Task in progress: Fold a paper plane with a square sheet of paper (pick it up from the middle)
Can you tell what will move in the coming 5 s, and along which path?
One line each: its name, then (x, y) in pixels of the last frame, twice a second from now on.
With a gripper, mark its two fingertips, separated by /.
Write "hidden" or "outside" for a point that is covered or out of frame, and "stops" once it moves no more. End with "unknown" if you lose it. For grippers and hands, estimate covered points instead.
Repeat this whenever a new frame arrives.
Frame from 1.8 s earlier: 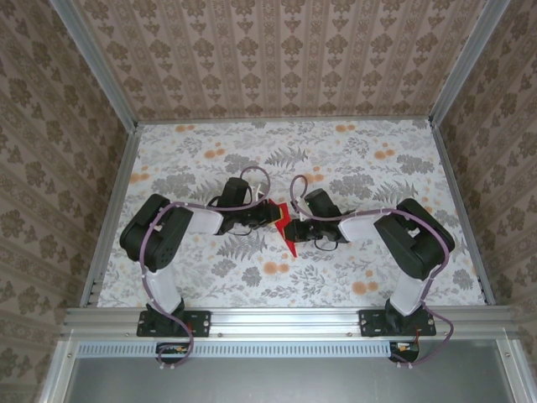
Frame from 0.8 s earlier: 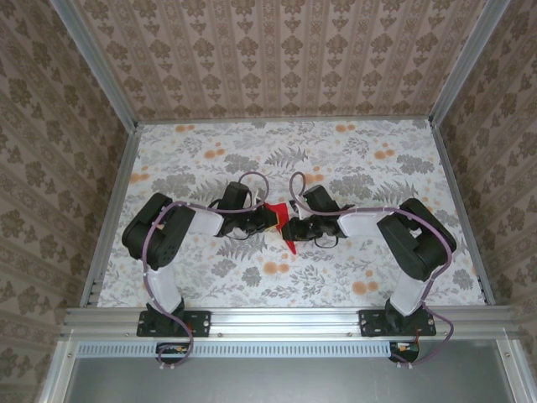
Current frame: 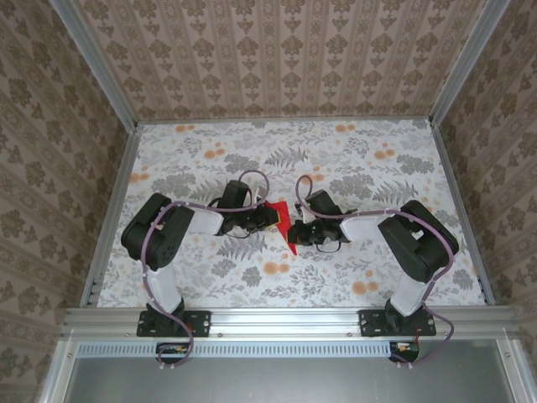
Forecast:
robot's left gripper: (278, 221)/(280, 220) (281, 222)/(283, 221) (280, 224)/(282, 223) (280, 224)/(282, 223) (281, 224)/(282, 223) (281, 220)/(284, 218) (286, 223)/(289, 222) stops

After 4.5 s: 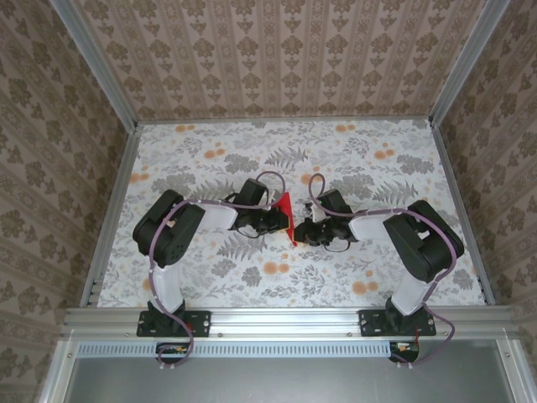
red paper plane: (284, 215) (284, 215) (284, 215) (285, 215) (285, 215) (285, 215) (285, 212) (287, 222) stops
robot's left gripper: (287, 227)/(289, 226) (287, 227)/(289, 226) (287, 227)/(289, 226) (287, 227)/(289, 226) (288, 227)/(289, 227) (288, 227)/(289, 227) (284, 217)/(287, 216) (276, 209)/(279, 208) (280, 217)/(283, 217) (280, 216)/(283, 216) (290, 228)/(292, 228)
robot's right gripper: (292, 239)/(294, 240) (294, 241)/(295, 242) (291, 236)/(293, 236) (290, 241)/(292, 241) (295, 250)/(297, 250) (291, 232)/(291, 232) (292, 238)/(292, 238) (296, 247)/(296, 247) (298, 252)/(298, 252) stops

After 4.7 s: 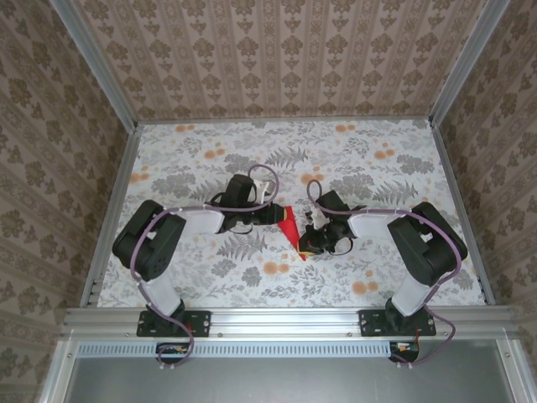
robot's left gripper: (283, 216)/(286, 216) (289, 229)/(292, 229) (276, 220)/(279, 219) (277, 219)/(280, 219) (279, 218)/(280, 217) (275, 213)/(277, 213) (276, 213)/(277, 212) (280, 217)/(282, 216) (283, 213)/(284, 213) (286, 211)/(287, 211) (286, 210)/(286, 210)
robot's right gripper: (299, 252)/(299, 252) (300, 249)/(303, 250) (294, 222)/(303, 222) (283, 226)/(293, 221) (284, 227)/(290, 223) (286, 224)/(288, 223) (289, 220)/(289, 220) (289, 220)/(289, 220) (290, 219)/(290, 219) (290, 219)/(290, 219) (289, 216)/(296, 220)

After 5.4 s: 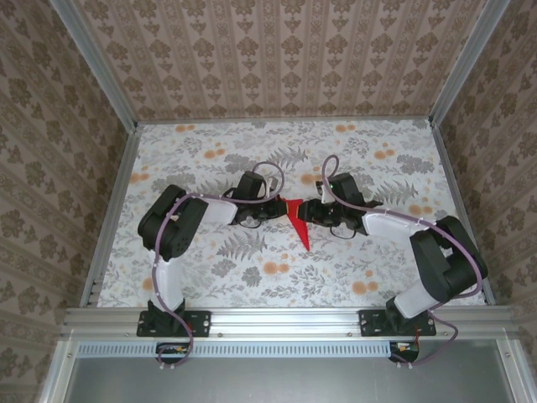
robot's left gripper: (286, 210)/(286, 210) (286, 211)/(287, 210) (288, 208)/(291, 207) (294, 219)/(296, 219) (293, 214)/(295, 214) (284, 205)/(285, 204) (273, 195)/(275, 194) (276, 197)/(284, 196) (278, 219)/(296, 218) (288, 226)/(303, 223) (286, 220)/(286, 220)
robot's right gripper: (297, 214)/(305, 217) (294, 229)/(299, 230) (298, 228)/(302, 229) (299, 227)/(301, 228) (299, 229)/(301, 230) (301, 231)/(304, 232) (302, 234)/(305, 236) (301, 223)/(312, 227) (320, 220)/(336, 225) stops

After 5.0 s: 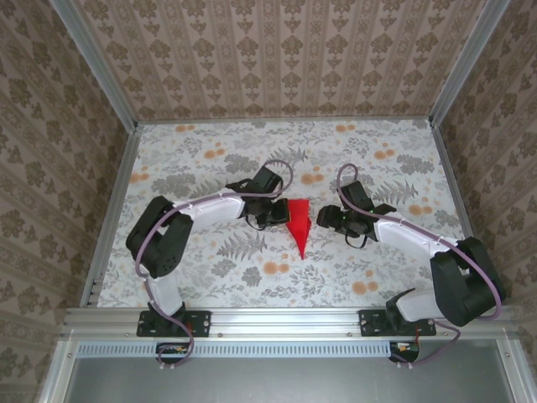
red paper plane: (299, 222) (296, 218) (286, 220) (277, 221) (276, 223) (275, 225) (276, 226) (277, 226) (283, 225) stops
robot's left gripper: (286, 221)/(287, 221) (284, 214)/(284, 214) (270, 223)/(270, 223) (265, 222)/(266, 222) (263, 225)/(264, 225) (263, 226)/(264, 226) (263, 226)/(264, 226) (263, 227)/(263, 227) (243, 220)/(255, 216) (229, 222)/(245, 217) (220, 223)/(244, 215)
robot's right gripper: (322, 220)/(339, 226) (301, 218)/(317, 221) (286, 222)/(301, 223) (276, 226)/(291, 225) (275, 231)/(288, 229) (274, 233)/(288, 232) (270, 236)/(284, 233) (275, 237)/(282, 236) (289, 227)/(291, 227) (288, 230)/(294, 229) (288, 232)/(293, 231)

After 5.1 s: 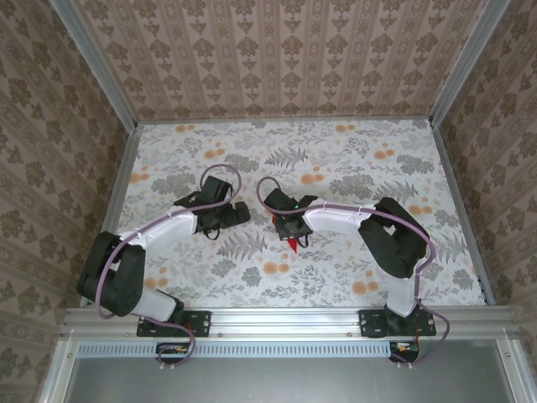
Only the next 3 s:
red paper plane: (287, 225) (288, 196) (293, 191) stops
robot's left gripper: (217, 224)/(242, 215) (207, 227)/(234, 217) (206, 230)/(233, 220) (204, 227)/(232, 218) (168, 198)/(195, 186) (138, 211)/(167, 200) (151, 198)/(180, 193)
robot's right gripper: (289, 231)/(292, 230) (289, 203)/(290, 203) (293, 199)/(298, 199) (290, 198)/(300, 198) (306, 156)/(332, 160) (368, 186)/(399, 191) (376, 184)/(406, 191)

